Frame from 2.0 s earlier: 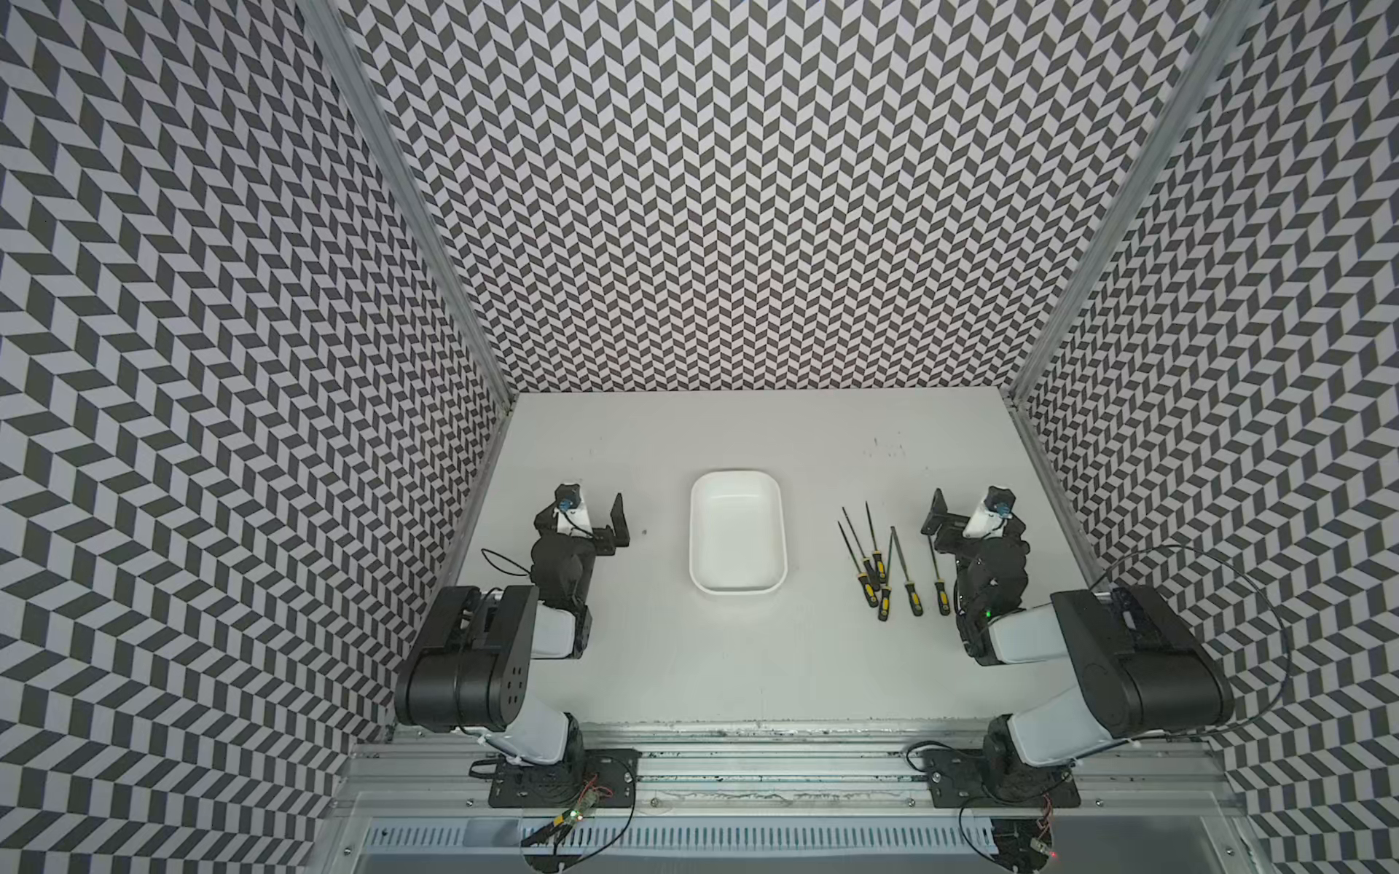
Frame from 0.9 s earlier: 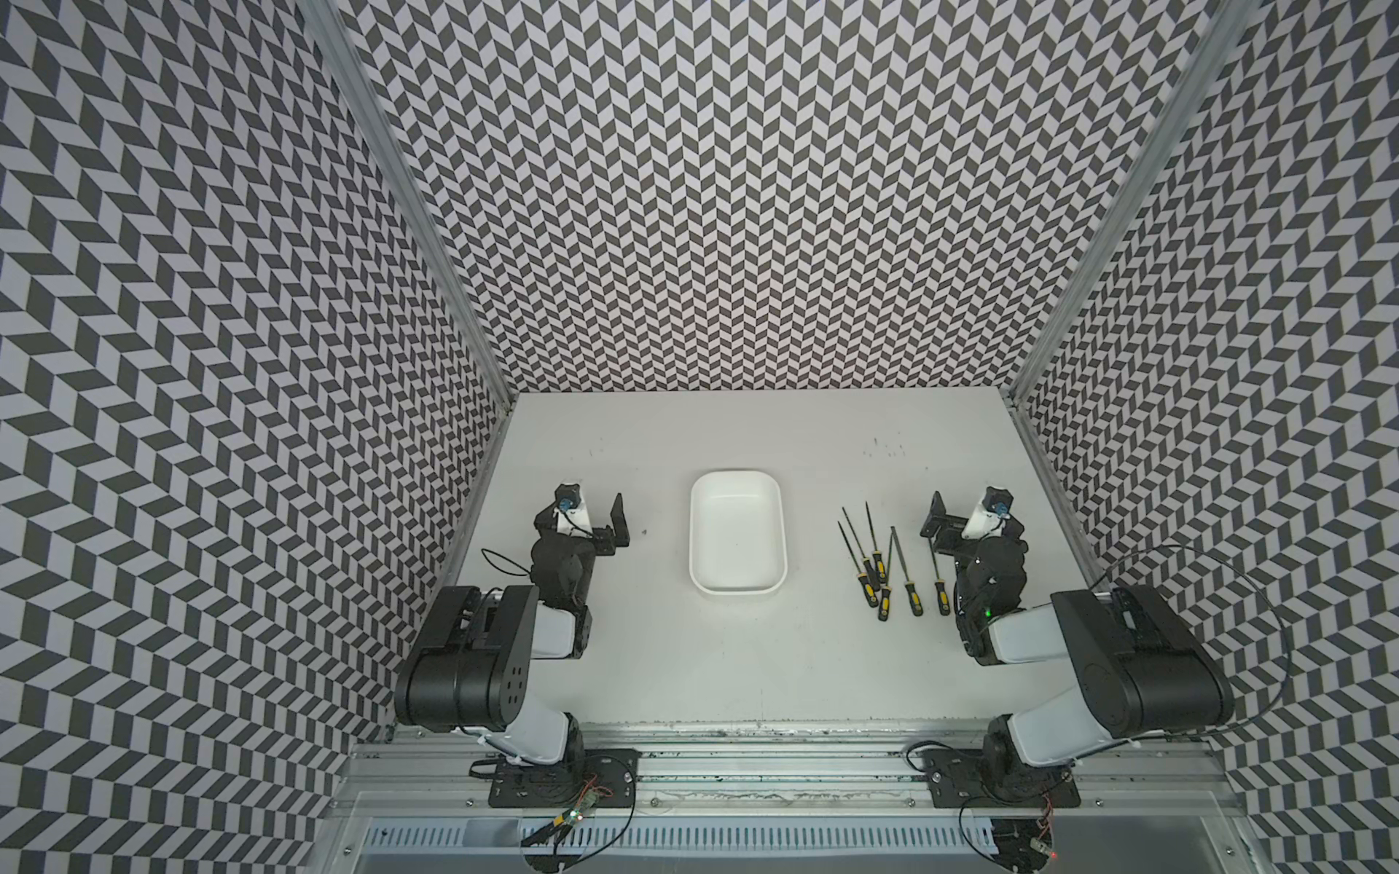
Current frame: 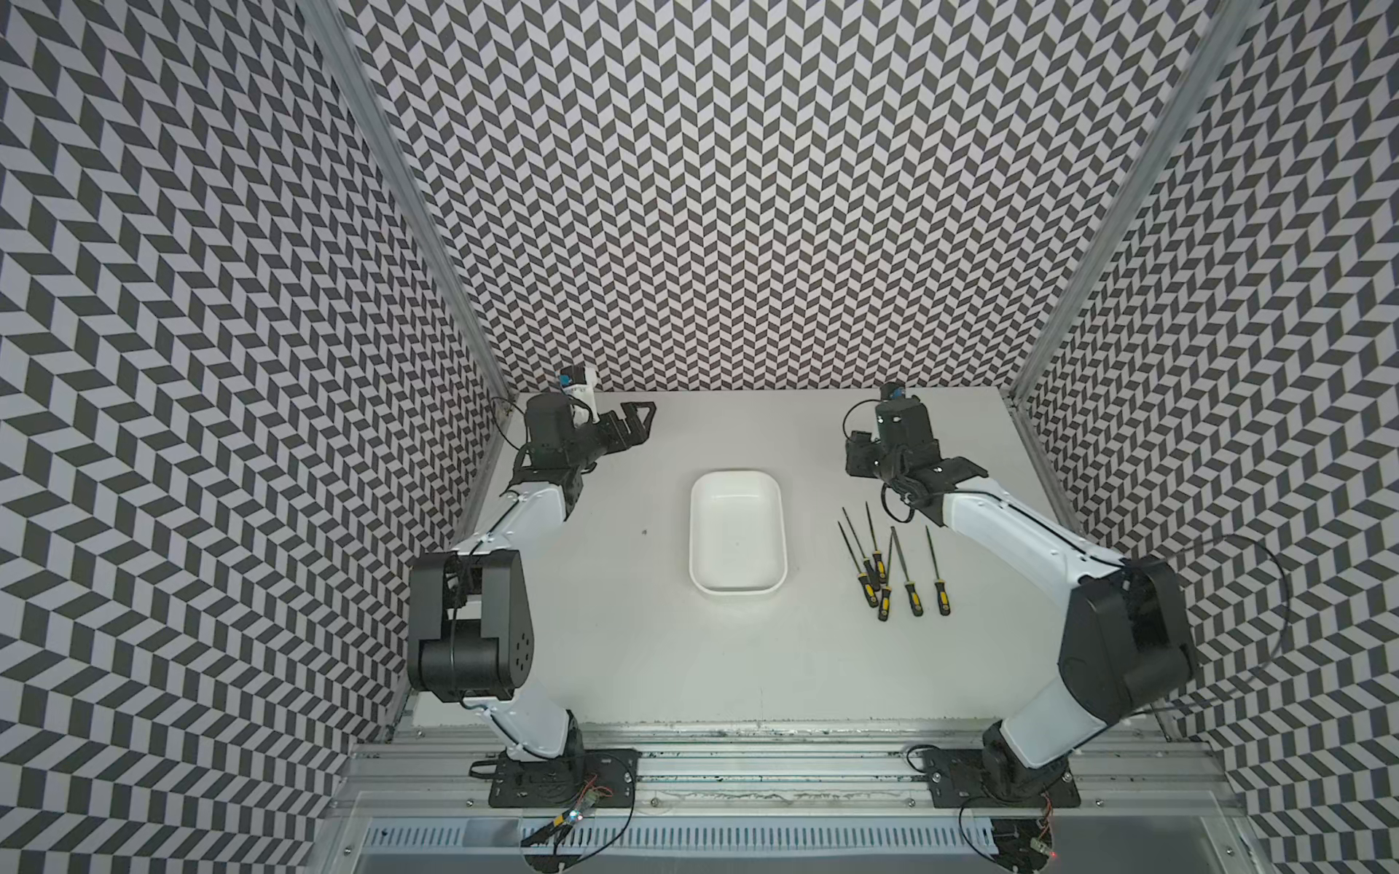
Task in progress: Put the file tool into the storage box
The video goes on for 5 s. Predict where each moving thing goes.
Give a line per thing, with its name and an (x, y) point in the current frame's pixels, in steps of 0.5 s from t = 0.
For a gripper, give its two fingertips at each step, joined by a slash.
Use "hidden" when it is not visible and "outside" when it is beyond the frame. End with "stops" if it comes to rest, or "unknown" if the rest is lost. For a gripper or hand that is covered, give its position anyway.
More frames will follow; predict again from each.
file with black and yellow handle: (863, 553) (863, 553) (863, 553) (863, 553) (859, 527) (820, 502) (779, 458) (764, 461) (747, 486) (728, 524) (744, 541)
file with black and yellow handle: (859, 568) (859, 568) (859, 568) (859, 568) (799, 590) stops
robot's left gripper: (615, 417)/(654, 406) (615, 396)/(658, 387) (616, 398)/(659, 388) (616, 398)/(659, 388) (616, 401)/(659, 391) (645, 404)/(686, 397) (730, 431)/(768, 431) (743, 431)/(778, 431) (761, 436)/(761, 436) (747, 496)/(748, 496) (764, 519)/(765, 519)
robot's right gripper: (850, 442)/(875, 445) (857, 524)/(873, 526) (861, 551)/(874, 553) (860, 556)/(872, 557) (861, 530)/(863, 530) (821, 502)/(822, 502) (777, 454)/(778, 455) (759, 461)/(760, 461) (758, 461)/(764, 463) (792, 456)/(806, 461) (798, 466)/(812, 471)

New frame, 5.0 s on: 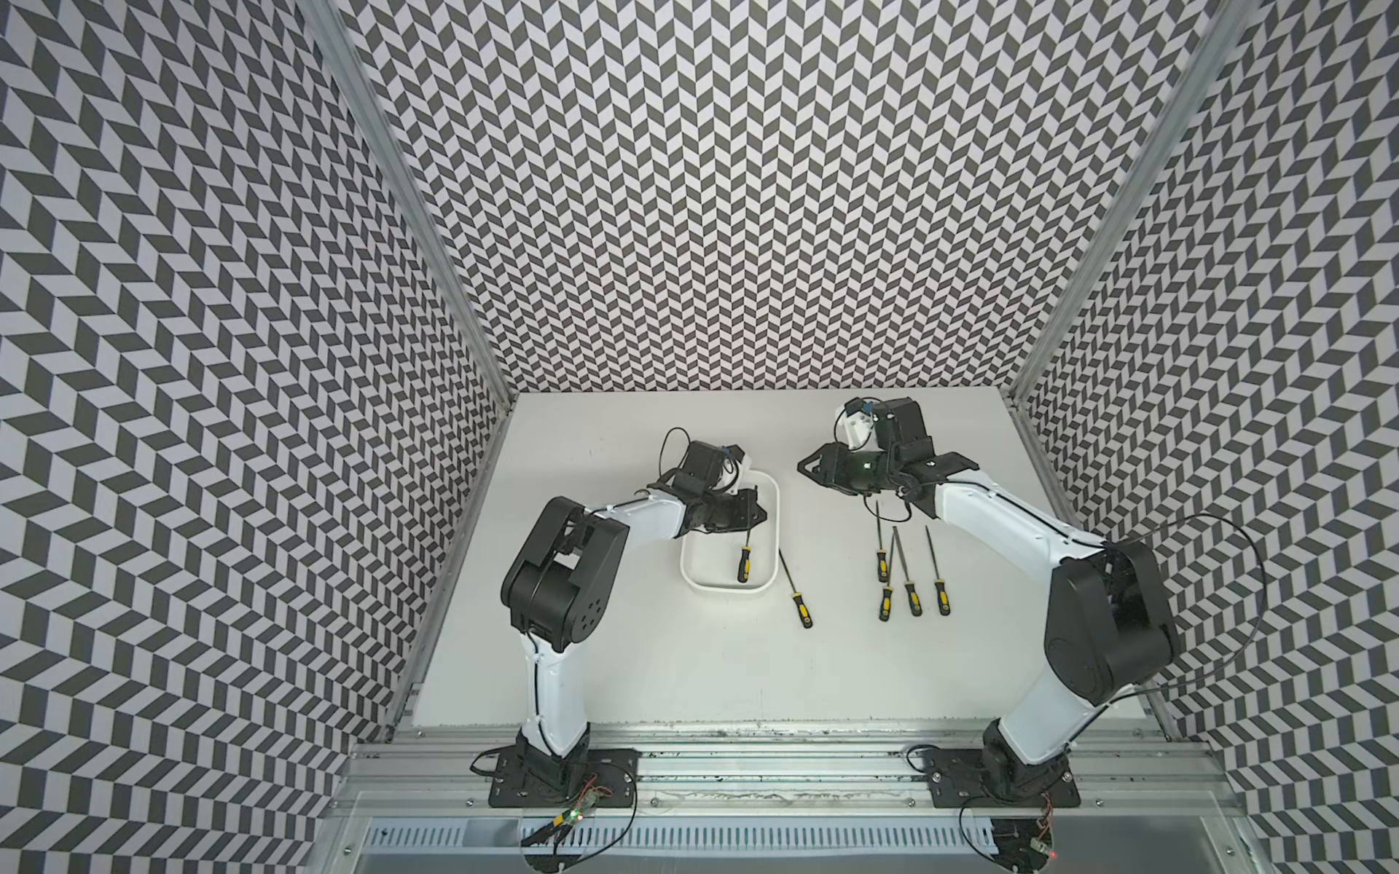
file with black and yellow handle: (796, 592) (796, 592) (796, 592) (796, 592) (796, 592) (798, 592) (806, 585) (823, 540) (772, 479) (747, 478) (731, 472)
robot's left gripper: (765, 517)/(766, 517) (765, 507)/(784, 505) (750, 458)/(772, 455) (697, 468)/(723, 461) (696, 463)/(722, 457) (690, 459)/(717, 452) (685, 458)/(711, 451) (686, 456)/(722, 446) (708, 452)/(741, 445) (736, 462)/(757, 459) (749, 457)/(750, 457)
robot's right gripper: (799, 467)/(812, 472) (802, 470)/(816, 474) (812, 520)/(830, 522) (802, 616)/(821, 612) (792, 623)/(814, 615) (795, 605)/(812, 599) (808, 605)/(814, 603) (826, 552)/(832, 552) (772, 498)/(777, 498) (746, 480)/(751, 480) (745, 479)/(758, 479)

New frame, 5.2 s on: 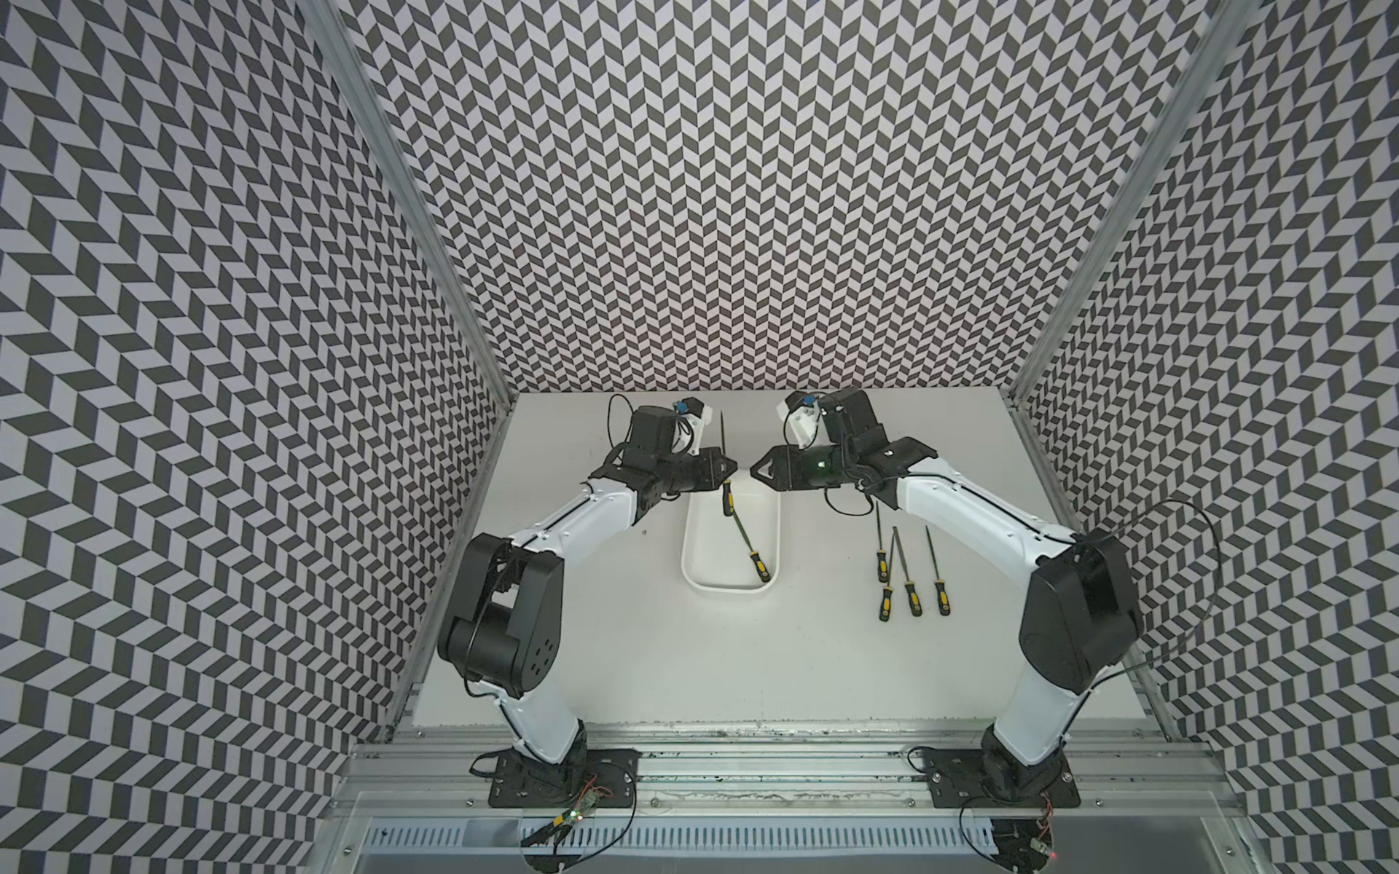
file with black and yellow handle: (726, 470) (731, 521) (737, 533) stops
file with black and yellow handle: (881, 546) (881, 546) (881, 546) (881, 546) (881, 546) (878, 546) (870, 544) (834, 518) (778, 481) (762, 476) (761, 479)
robot's left gripper: (735, 467)/(736, 467) (739, 528)/(740, 528) (743, 528)/(750, 527) (744, 503)/(758, 502) (711, 477)/(726, 474) (715, 477)/(730, 474) (712, 477)/(727, 475) (727, 470)/(740, 466) (749, 475)/(763, 471) (748, 471)/(764, 467) (727, 462)/(744, 459)
robot's right gripper: (753, 470)/(771, 470) (784, 466)/(802, 468) (794, 471)/(812, 474) (817, 487)/(836, 492) (869, 542)/(891, 550) (867, 548)/(888, 555) (871, 548)/(879, 550) (820, 508)/(826, 510) (774, 486)/(778, 488) (759, 482)/(762, 484) (762, 485)/(766, 487)

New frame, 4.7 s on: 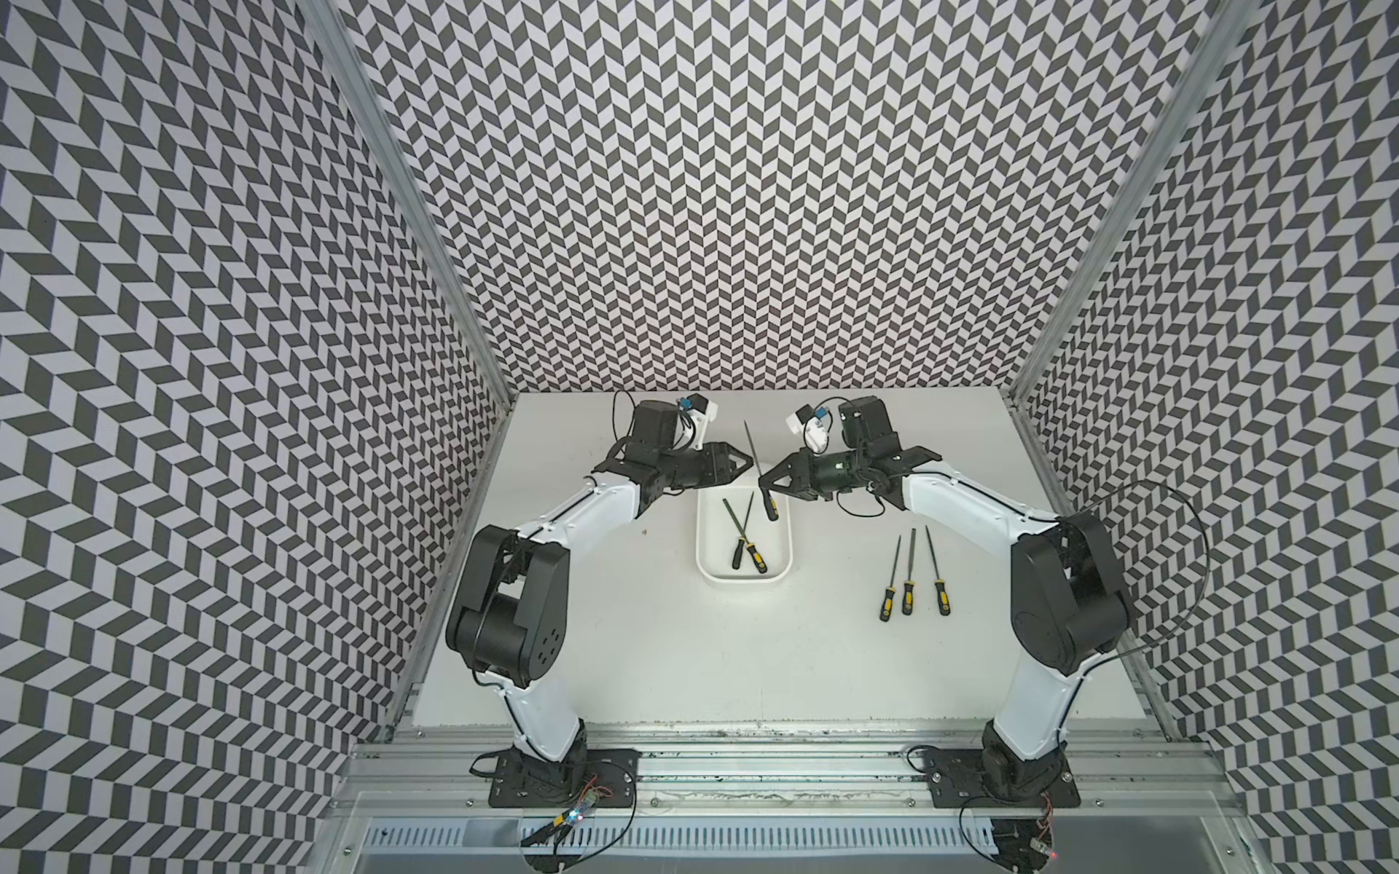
file with black and yellow handle: (763, 476) (760, 480) (755, 478) (747, 478) (739, 501) (752, 529) (762, 532) (767, 538) stops
robot's left gripper: (734, 464)/(751, 461) (730, 467)/(746, 463) (738, 467)/(755, 463) (753, 463)/(754, 463) (742, 497)/(743, 497) (761, 519)/(762, 519) (769, 524)/(770, 524) (768, 530)/(779, 528) (770, 503)/(786, 501) (749, 498)/(765, 496) (745, 499)/(762, 498)
robot's right gripper: (760, 482)/(764, 483) (761, 487)/(765, 489) (752, 479)/(755, 481) (747, 483)/(750, 485) (763, 479)/(778, 485) (776, 487)/(793, 494) (782, 493)/(799, 500) (784, 492)/(802, 499) (824, 515)/(847, 521) (870, 571)/(897, 580) (875, 598)/(900, 606)

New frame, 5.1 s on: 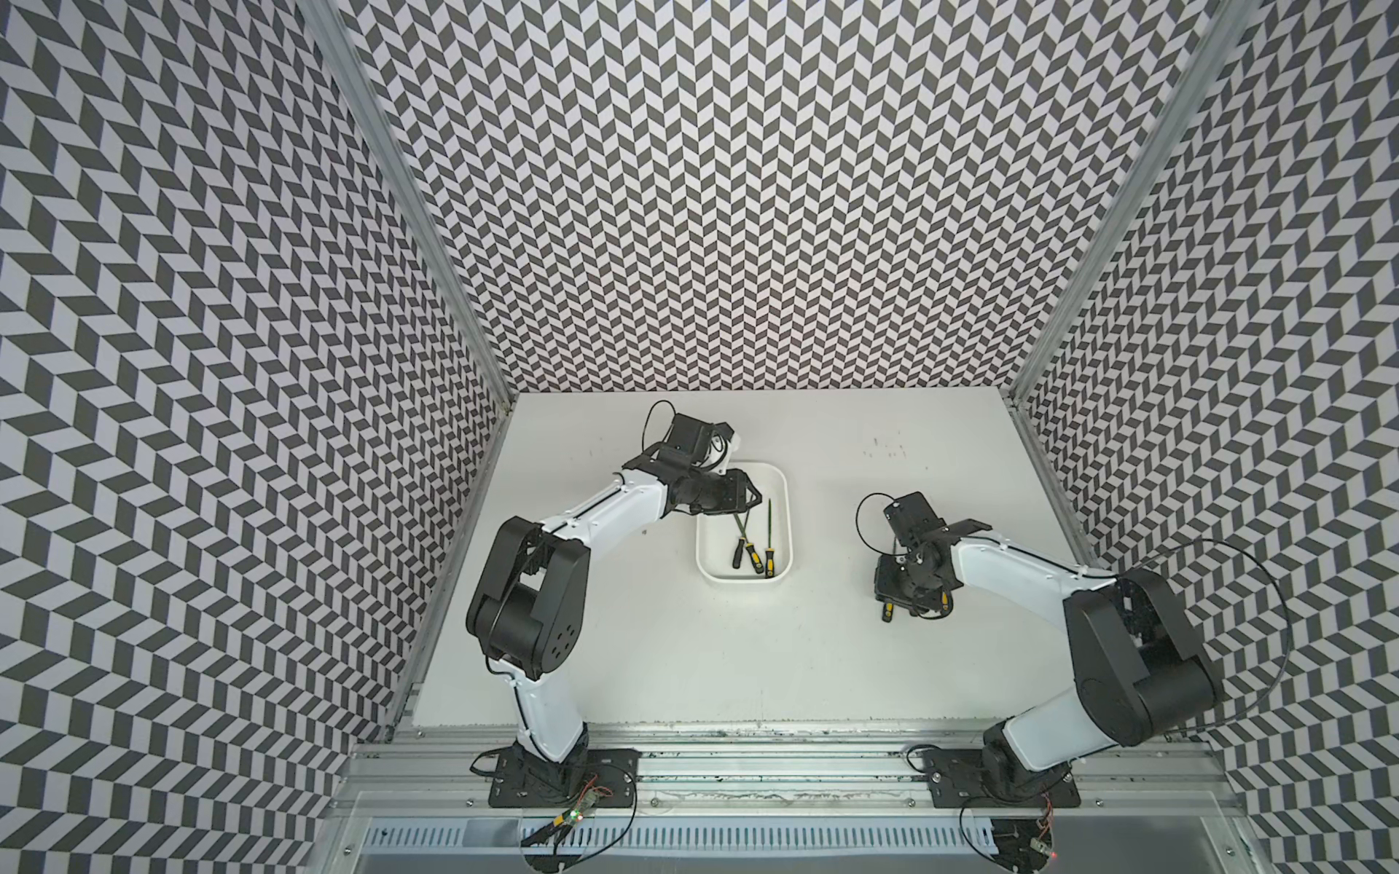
file with black and yellow handle: (892, 581) (861, 540) (792, 503) (764, 477) (756, 480) (729, 522) (722, 538) stops
robot's left gripper: (744, 501)/(761, 499) (738, 486)/(754, 484) (753, 466)/(768, 463) (756, 475)/(772, 472) (769, 471)/(770, 471) (739, 519)/(740, 519) (730, 529)/(733, 529) (726, 517)/(740, 517) (733, 493)/(746, 493) stops
robot's right gripper: (877, 598)/(896, 604) (856, 556)/(861, 557) (786, 513)/(789, 515) (764, 494)/(766, 495) (754, 498)/(758, 501) (767, 493)/(782, 502) (774, 492)/(789, 502) (802, 494)/(822, 505) (880, 551)/(910, 562) (896, 585)/(926, 595) (905, 596)/(909, 597)

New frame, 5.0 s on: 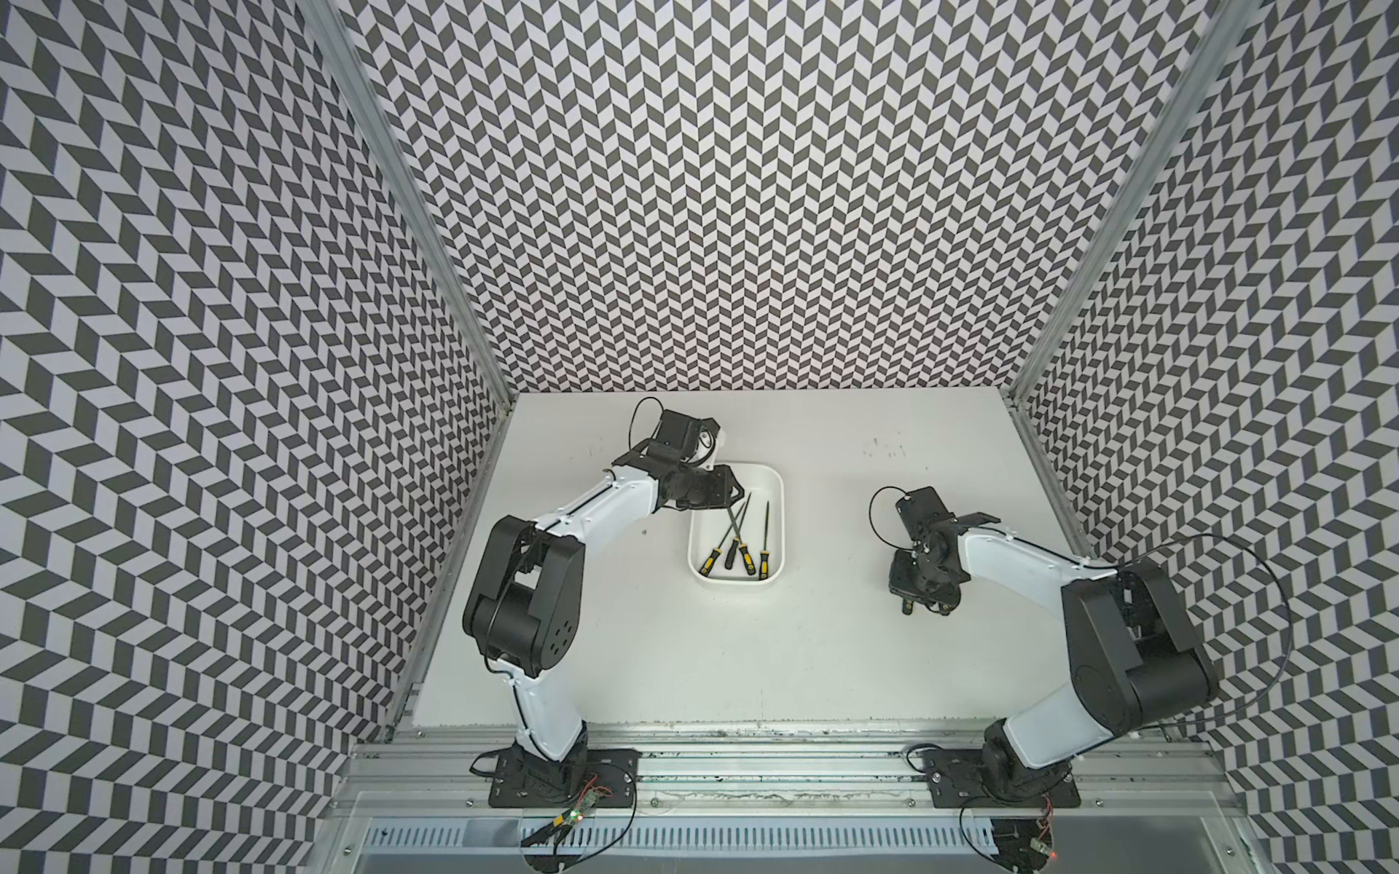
file with black and yellow handle: (905, 575) (842, 511) (797, 498) (760, 492) (755, 494) (738, 525) (747, 538) (755, 540) (760, 540) stops
robot's left gripper: (729, 495)/(742, 493) (727, 482)/(741, 480) (737, 474)/(750, 473) (749, 479)/(762, 478) (760, 480)/(761, 479) (739, 519)/(740, 519) (757, 527)/(758, 527) (764, 532)/(765, 532) (757, 532)/(772, 530) (758, 502)/(772, 501) (752, 511)/(766, 510)
robot's right gripper: (905, 596)/(909, 597) (837, 532)/(843, 534) (777, 521)/(782, 522) (759, 509)/(763, 510) (749, 516)/(759, 518) (766, 511)/(785, 515) (776, 522)/(797, 526) (788, 524)/(809, 528) (803, 518)/(828, 522) (910, 556)/(941, 570) (928, 579)/(960, 594)

